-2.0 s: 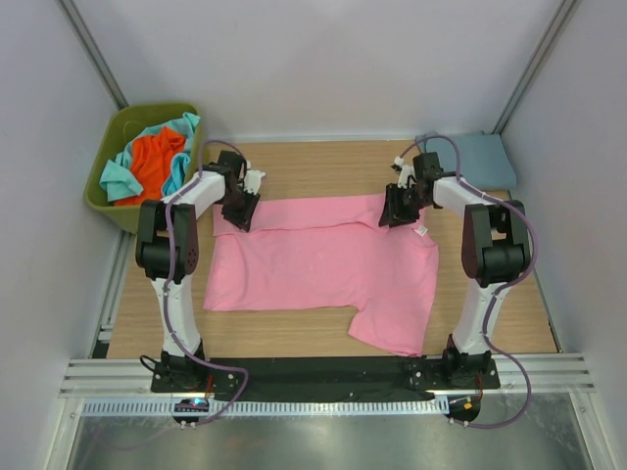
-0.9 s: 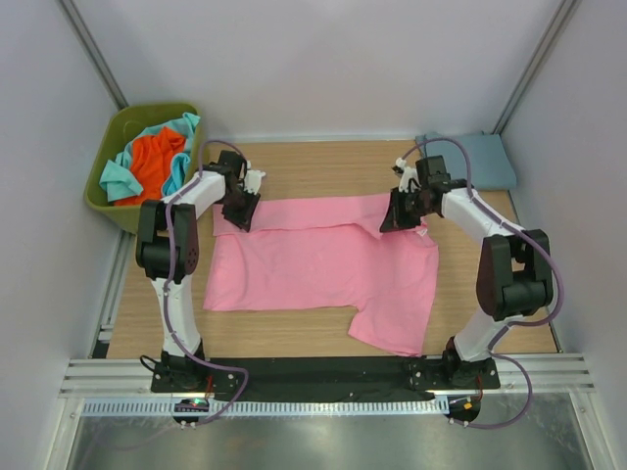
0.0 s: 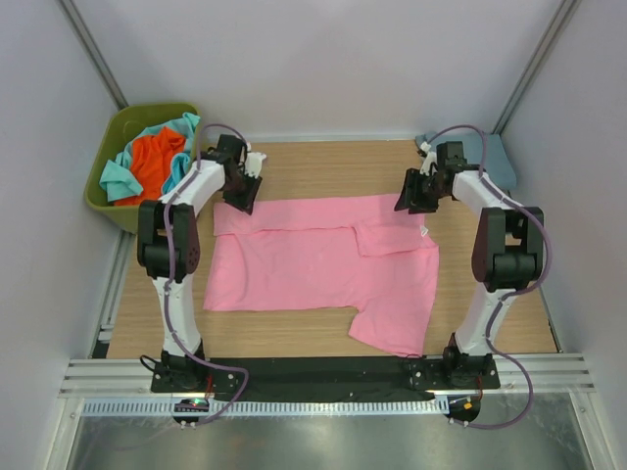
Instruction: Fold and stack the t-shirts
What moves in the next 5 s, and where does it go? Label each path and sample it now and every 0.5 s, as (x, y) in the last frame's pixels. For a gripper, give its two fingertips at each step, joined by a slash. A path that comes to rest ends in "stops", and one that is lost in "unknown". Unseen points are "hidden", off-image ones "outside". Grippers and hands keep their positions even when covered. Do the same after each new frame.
pink t-shirt: (330, 265) (330, 261) (331, 249) (331, 244) stops
robot's left gripper: (245, 211)/(252, 213) (244, 211)/(251, 213) (245, 198)/(251, 200) (233, 183)/(260, 194) (253, 195)/(278, 200) (227, 229)/(252, 235) (211, 227)/(237, 236) (210, 221)/(236, 229) (208, 224)/(234, 233) (200, 268)/(219, 266) (203, 284)/(219, 281)
robot's right gripper: (397, 209)/(409, 212) (399, 197)/(411, 199) (401, 183)/(414, 184) (406, 176)/(422, 175) (407, 235)/(419, 220) (413, 308)/(412, 287) (414, 331)/(408, 315) (415, 334)/(411, 320) (415, 329)/(414, 327) (414, 326)/(414, 326) (412, 322)/(412, 322)

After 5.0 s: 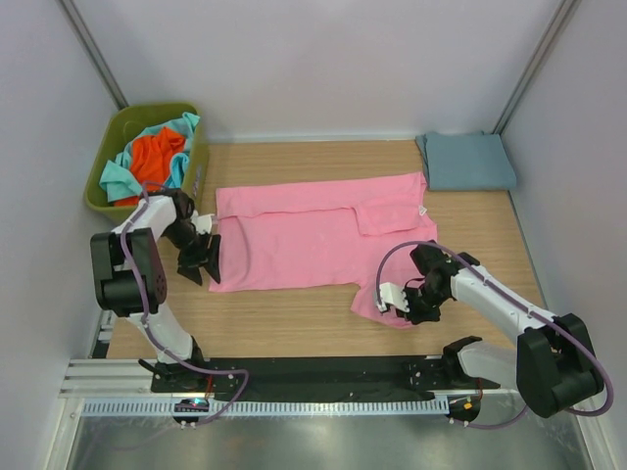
pink t-shirt: (331, 244) (331, 244) (331, 243) (329, 238) (326, 230) (325, 223) (324, 217) (324, 213) stops
robot's left gripper: (203, 284)/(219, 281) (204, 291)/(217, 289) (212, 292)/(212, 292) (209, 273)/(209, 273) (203, 257)/(203, 257) (212, 229)/(212, 229) (213, 213)/(213, 213) (213, 205)/(214, 205) (213, 203)/(213, 203) (212, 191)/(220, 193) (232, 213)/(239, 215)
robot's right gripper: (412, 322)/(412, 322) (412, 322)/(412, 322) (411, 320)/(411, 320) (411, 295)/(411, 295) (416, 250)/(416, 250) (418, 208)/(418, 208) (419, 185)/(419, 185) (410, 166)/(410, 166) (406, 159)/(406, 159) (405, 160)/(405, 160) (398, 171)/(411, 165)

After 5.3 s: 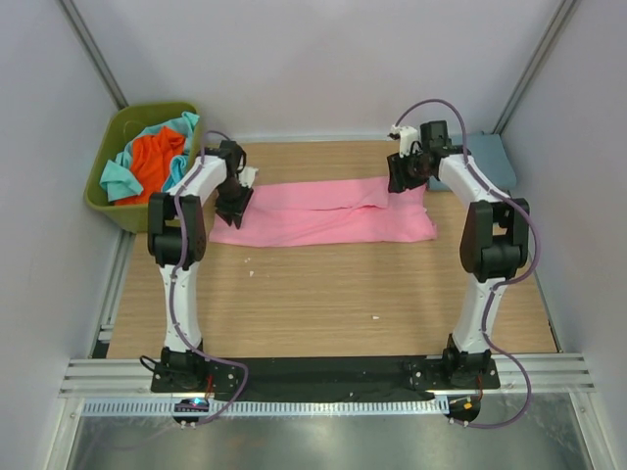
robot's left gripper: (233, 225)/(239, 227) (234, 225)/(240, 226) (233, 225)/(240, 227) (233, 226)/(240, 228) (231, 228)/(237, 230) (230, 221)/(238, 223) (229, 235)/(237, 238) (238, 264)/(245, 270) (242, 247)/(253, 256) (235, 270)/(244, 281) (240, 278)/(241, 280)
robot's right gripper: (389, 190)/(400, 186) (385, 210)/(393, 207) (384, 207)/(385, 207) (377, 179)/(377, 179) (359, 179)/(367, 174) (383, 193)/(393, 189) (380, 197)/(389, 194) (365, 172)/(377, 168) (373, 156)/(388, 151) (378, 175)/(393, 170) (376, 191)/(391, 187)

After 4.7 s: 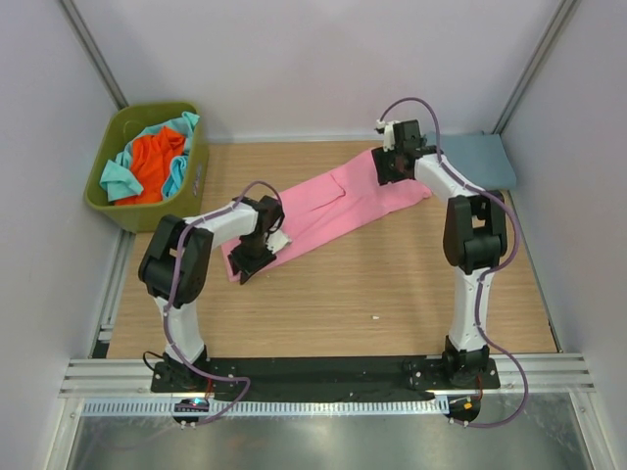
pink t-shirt: (321, 211) (319, 211) (314, 219) (312, 228) (317, 231) (321, 233) stops
robot's left gripper: (237, 276)/(243, 283) (245, 285)/(246, 286) (282, 313)/(282, 313) (311, 325)/(311, 326) (335, 321)/(335, 322) (341, 325)/(341, 326) (353, 320)/(354, 325) (355, 281)/(362, 316) (271, 231)/(300, 240) (264, 294)/(285, 282) (271, 304)/(287, 292)
robot's right gripper: (379, 182)/(394, 177) (371, 184)/(386, 180) (346, 172)/(361, 166) (328, 173)/(343, 165) (325, 164)/(341, 156) (335, 164)/(353, 156) (391, 90)/(418, 85) (395, 141)/(421, 136) (385, 197)/(406, 205) (372, 285)/(386, 300) (355, 298)/(368, 311)

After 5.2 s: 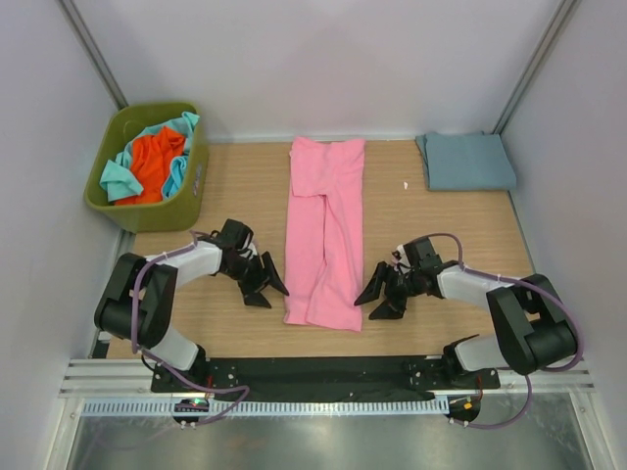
pink t-shirt: (325, 233) (325, 233) (325, 233) (325, 227) (326, 202) (326, 196) stops
robot's left gripper: (272, 305)/(287, 293) (277, 309)/(293, 298) (288, 311)/(293, 308) (293, 298)/(293, 298) (295, 242)/(295, 241) (301, 209)/(301, 209) (289, 201)/(300, 196) (267, 227)/(285, 215) (288, 241)/(306, 226) (291, 240)/(306, 227) (296, 238)/(300, 234)
robot's right gripper: (355, 303)/(369, 316) (352, 311)/(363, 321) (352, 312)/(359, 318) (362, 297)/(362, 297) (363, 235)/(363, 235) (362, 206)/(362, 206) (353, 185)/(364, 193) (368, 220)/(379, 231) (362, 231)/(372, 244) (353, 232)/(363, 244) (357, 237)/(358, 238)

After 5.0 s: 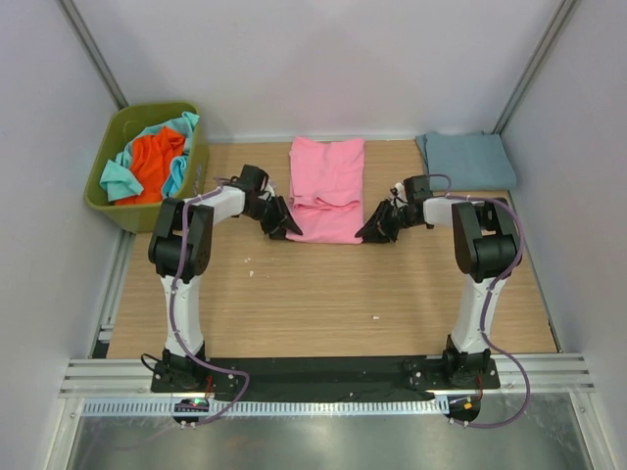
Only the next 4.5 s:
pink t-shirt: (326, 191) (327, 193) (330, 196) (332, 193) (334, 175) (335, 180) (335, 180) (335, 180) (332, 182) (331, 184)
robot's left gripper: (295, 238)/(301, 233) (299, 230)/(299, 230) (301, 214)/(302, 213) (303, 222)/(304, 222) (295, 150)/(314, 144) (289, 182)/(309, 176) (289, 186)/(309, 180) (286, 189)/(307, 184) (294, 191)/(313, 184) (299, 190)/(318, 184)
robot's right gripper: (356, 236)/(360, 240) (359, 229)/(359, 229) (368, 216)/(368, 216) (367, 227)/(367, 227) (359, 138)/(368, 148) (365, 159)/(376, 168) (368, 164)/(378, 173) (353, 169)/(361, 177) (351, 172)/(358, 179) (348, 185)/(348, 186)

